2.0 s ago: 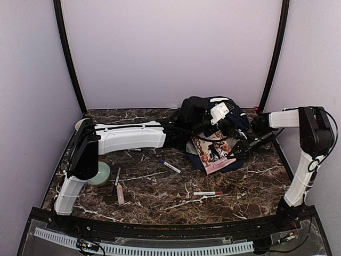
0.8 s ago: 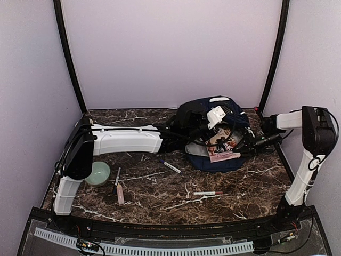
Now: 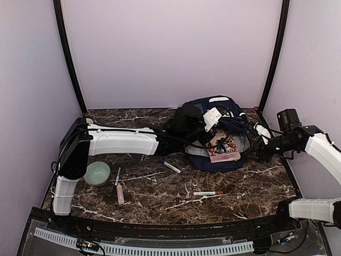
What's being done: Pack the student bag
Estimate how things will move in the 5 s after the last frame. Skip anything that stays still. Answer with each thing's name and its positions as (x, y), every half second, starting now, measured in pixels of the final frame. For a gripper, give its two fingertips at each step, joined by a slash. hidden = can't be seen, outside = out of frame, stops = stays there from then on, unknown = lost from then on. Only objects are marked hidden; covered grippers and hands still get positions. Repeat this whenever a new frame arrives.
pink illustrated book: (222, 145) (222, 145) (221, 145) hidden hidden hidden hidden (220, 136) hidden hidden hidden
left gripper: (227, 123)/(226, 126) (225, 124)/(224, 126) (224, 124)/(223, 126) (223, 124)/(223, 127) (222, 125)/(222, 128) (221, 127)/(220, 129) (220, 127)/(220, 130) (220, 128)/(219, 131) (217, 149)/(216, 152) (196, 145)/(195, 150) (177, 148)/(176, 152)
right gripper: (246, 153)/(249, 157) (232, 166)/(236, 168) (224, 157)/(227, 159) (219, 150)/(221, 153) (214, 145)/(215, 148) (211, 142)/(212, 146) (214, 146)/(215, 149) (234, 167)/(237, 170) (233, 144)/(237, 147) (228, 139)/(232, 141) (226, 142)/(228, 144)

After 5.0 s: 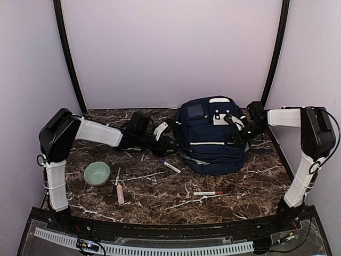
left gripper: (177, 148)/(175, 152) (177, 143)/(176, 147) (179, 143)/(176, 147) (179, 147)/(177, 151) (179, 148)/(177, 152) (180, 152)/(178, 155) (180, 156)/(179, 158) (183, 159)/(182, 162) (195, 166)/(194, 168) (203, 165)/(201, 168) (213, 172)/(211, 174)
right gripper: (226, 142)/(228, 144) (225, 142)/(228, 144) (225, 143)/(227, 145) (225, 143)/(227, 145) (225, 143)/(227, 145) (223, 143)/(226, 144) (190, 124)/(196, 127) (183, 140)/(185, 141) (189, 140)/(191, 141) (191, 138)/(194, 140) (194, 136)/(197, 138)

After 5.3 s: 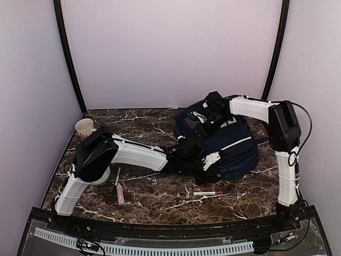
navy backpack: (217, 139) (217, 139) (217, 140) (217, 140) (217, 140) (216, 140) (217, 140) (219, 142) (217, 144) (210, 142) (198, 133)
left gripper: (220, 178)/(218, 180) (213, 172)/(211, 174) (207, 167)/(205, 169) (205, 166)/(204, 169) (205, 166)/(204, 169) (204, 166)/(203, 169) (203, 162)/(201, 164) (200, 158)/(198, 160) (196, 163)/(195, 165) (199, 167)/(197, 169) (214, 169)/(212, 171)
right gripper: (196, 135)/(198, 137) (219, 154)/(222, 157) (238, 171)/(241, 173) (237, 177)/(240, 180) (231, 180)/(235, 182) (229, 177)/(232, 180) (227, 177)/(231, 180) (225, 184)/(228, 186) (231, 176)/(234, 177) (235, 159)/(238, 161) (225, 142)/(228, 144)

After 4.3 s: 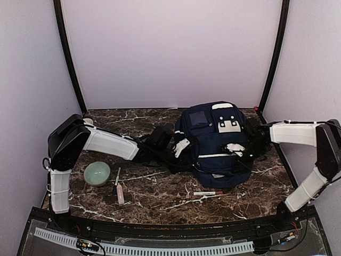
navy backpack: (214, 145) (202, 136) (196, 132) (197, 132) (197, 132) (199, 131) (199, 129) stops
left gripper: (194, 166)/(192, 169) (209, 168)/(207, 171) (211, 168)/(208, 170) (202, 166)/(198, 169) (200, 166)/(196, 169) (207, 160)/(204, 163) (214, 156)/(212, 159) (221, 153)/(220, 156) stops
right gripper: (238, 164)/(241, 166) (228, 148)/(231, 150) (226, 142)/(230, 144) (231, 146)/(235, 148) (234, 149)/(237, 152) (235, 149)/(238, 152) (232, 149)/(235, 152) (229, 149)/(232, 152) (227, 149)/(231, 152) (226, 149)/(230, 152) (230, 148)/(233, 150)

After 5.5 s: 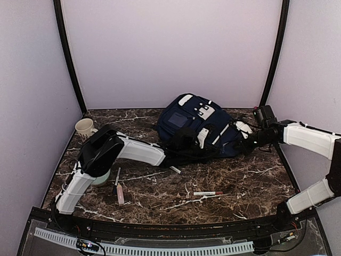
navy backpack: (200, 127) (200, 127) (200, 127) (201, 127) (201, 128) (201, 128) (203, 130) (205, 132) (206, 133) (206, 133) (203, 132)
left gripper: (220, 151)/(218, 154) (219, 150)/(217, 153) (219, 150)/(217, 153) (219, 150)/(217, 153) (219, 151)/(217, 153) (218, 151)/(217, 153) (218, 152)/(217, 154) (210, 151)/(208, 154) (199, 148)/(197, 151) (205, 145)/(203, 148) (231, 141)/(229, 144)
right gripper: (234, 147)/(237, 149) (224, 147)/(228, 150) (225, 143)/(228, 146) (225, 139)/(229, 142) (220, 141)/(224, 144) (220, 141)/(224, 143) (231, 136)/(234, 139) (239, 138)/(241, 142) (244, 138)/(246, 142) (243, 134)/(245, 138) (234, 123)/(235, 128)

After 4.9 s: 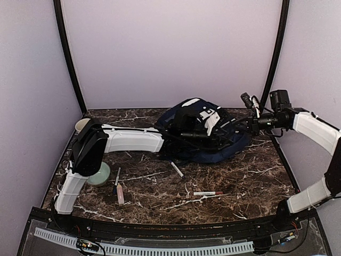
navy backpack: (203, 132) (202, 132) (202, 132) (201, 132) (201, 132) (200, 133) (199, 135) (197, 142) stops
left gripper: (232, 141)/(229, 145) (230, 137)/(228, 140) (228, 138)/(226, 140) (226, 138)/(224, 141) (224, 139)/(222, 142) (219, 140)/(217, 143) (214, 142)/(212, 144) (195, 160)/(193, 163) (194, 161)/(192, 164) stops
right gripper: (234, 123)/(235, 128) (233, 124)/(234, 128) (238, 123)/(240, 127) (242, 123)/(244, 126) (245, 122)/(247, 125) (246, 121)/(247, 124) (246, 122)/(247, 125) (270, 111)/(270, 113) (249, 146)/(251, 150) (231, 161)/(234, 164) (224, 165)/(228, 167)

